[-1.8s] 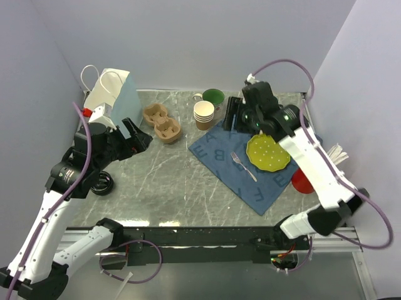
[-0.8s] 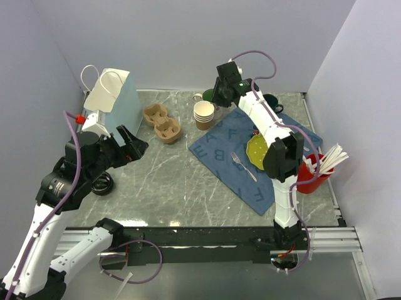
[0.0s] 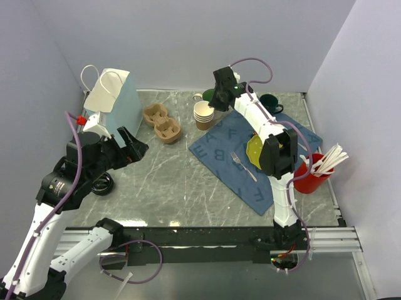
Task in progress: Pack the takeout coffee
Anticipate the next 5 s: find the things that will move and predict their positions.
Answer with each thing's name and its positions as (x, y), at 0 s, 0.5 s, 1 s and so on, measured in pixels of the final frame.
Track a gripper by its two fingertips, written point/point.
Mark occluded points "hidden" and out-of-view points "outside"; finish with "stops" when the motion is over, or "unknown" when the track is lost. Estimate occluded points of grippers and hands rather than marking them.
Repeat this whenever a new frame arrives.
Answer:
brown paper cup: (204, 112) (204, 112) (203, 112) (203, 112) (202, 113) (201, 114) (198, 115) (196, 111) (195, 111) (195, 114) (195, 114)
stack of paper cups: (204, 118) (204, 118) (203, 118) (203, 118) (202, 118) (201, 119) (198, 120) (196, 116) (194, 116) (195, 119) (195, 120)
robot's left gripper: (127, 153)/(147, 146) (127, 154)/(147, 147) (127, 154)/(147, 147) (127, 154)/(147, 147) (127, 154)/(147, 147) (127, 154)/(147, 147) (128, 155)/(147, 147) (129, 150)/(150, 141) (165, 121)/(170, 119) (179, 117)/(184, 115) (181, 113)/(186, 111)
robot's right gripper: (211, 107)/(215, 109) (212, 109)/(215, 110) (212, 110)/(215, 112) (213, 111)/(214, 111) (212, 111)/(214, 112) (212, 111)/(212, 111) (209, 113)/(209, 113) (207, 107)/(207, 107) (207, 109)/(207, 109) (207, 112)/(207, 112) (207, 113)/(207, 113)

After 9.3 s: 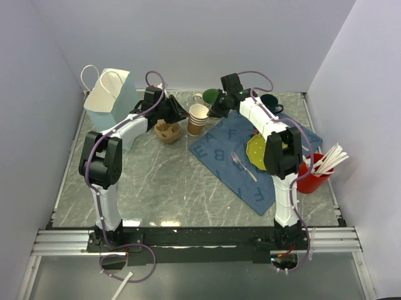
brown paper cup: (198, 116) (198, 116) (198, 117) (198, 116) (198, 116) (197, 116) (197, 115) (197, 114) (197, 108) (198, 97) (203, 90)
robot's left gripper: (185, 118)/(189, 115) (185, 118)/(189, 115) (185, 119)/(189, 116) (185, 120)/(189, 117) (184, 120)/(189, 117) (184, 119)/(189, 117) (184, 119)/(189, 116) (184, 119)/(189, 116) (184, 120)/(190, 117) (184, 120)/(190, 117) (178, 107)/(189, 102)
robot's right gripper: (208, 115)/(209, 115) (208, 115)/(208, 115) (208, 115)/(208, 115) (207, 114)/(207, 114) (207, 113)/(207, 113) (207, 113)/(207, 113) (207, 112)/(207, 112) (207, 111)/(207, 111) (208, 107)/(208, 107) (210, 97)/(210, 97) (216, 88)/(216, 88)

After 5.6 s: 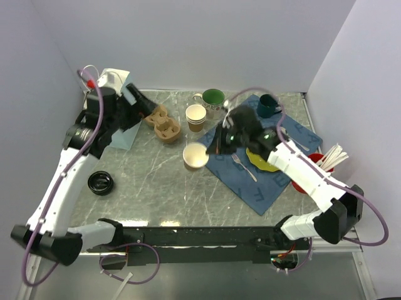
brown paper cup: (195, 156) (186, 174) (189, 182) stops
black cup lid: (100, 182) (100, 182) (100, 182) (100, 182) (100, 182) (100, 182) (100, 182) (119, 154) (141, 137) (156, 141) (156, 142)
robot's left gripper: (137, 117)/(155, 105) (112, 163)/(127, 145) (107, 183)/(120, 168) (103, 180)/(113, 171) (103, 175)/(110, 169) (106, 175)/(110, 172) (106, 174)/(107, 173) (108, 155)/(109, 154) (146, 128)/(146, 127) (154, 142)/(153, 142) (153, 139)/(152, 139)
robot's right gripper: (207, 152)/(207, 152) (197, 169)/(197, 169) (198, 177)/(199, 177) (198, 170)/(204, 170) (199, 162)/(205, 161) (196, 156)/(202, 155) (196, 155)/(201, 155) (191, 155)/(196, 154) (194, 136)/(198, 136) (182, 146)/(184, 143) (165, 160)/(166, 153)

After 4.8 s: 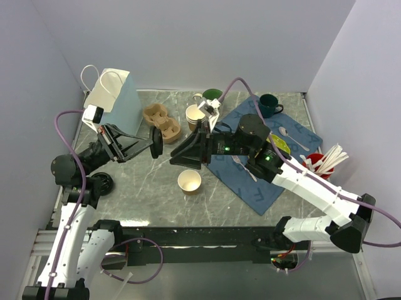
black cup lid: (156, 142) (157, 141) (157, 138) (158, 138) (158, 138) (159, 139) (186, 147) (196, 172) (191, 174) (190, 178) (187, 180)
robot's left gripper: (153, 140)/(152, 140) (154, 138)/(153, 137) (155, 135)/(155, 134) (156, 135)/(156, 135) (154, 133)/(154, 133) (156, 134)/(155, 133) (154, 135)/(157, 122) (131, 171)/(146, 154) (125, 177)/(140, 161) stops
robot's right gripper: (170, 159)/(171, 153) (162, 156)/(163, 149) (160, 154)/(162, 147) (161, 148)/(164, 141) (162, 148)/(164, 142) (161, 146)/(161, 146) (185, 152)/(185, 152) (193, 174)/(193, 174) (186, 176)/(186, 176) (184, 182)/(184, 182) (181, 181)/(182, 181)

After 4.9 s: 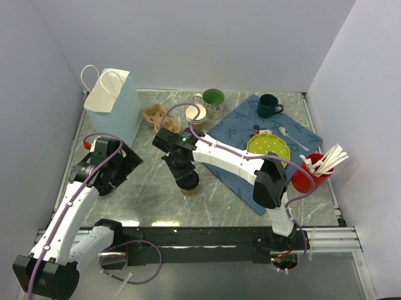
robot's left gripper: (125, 178)/(141, 162) (128, 176)/(144, 161) (143, 177)/(156, 166) (164, 179)/(173, 172) (172, 183)/(180, 178) (167, 183)/(177, 176) (174, 182)/(182, 177) (179, 183)/(185, 179) (176, 186)/(184, 180) stops
robot's right gripper: (181, 181)/(181, 181) (180, 184)/(182, 183) (180, 179)/(184, 178) (196, 169)/(207, 167) (194, 172)/(202, 170) (195, 175)/(202, 174) (196, 179)/(202, 178) (197, 180)/(201, 179) (195, 177)/(199, 176) (191, 169)/(199, 167) (201, 176)/(208, 176)

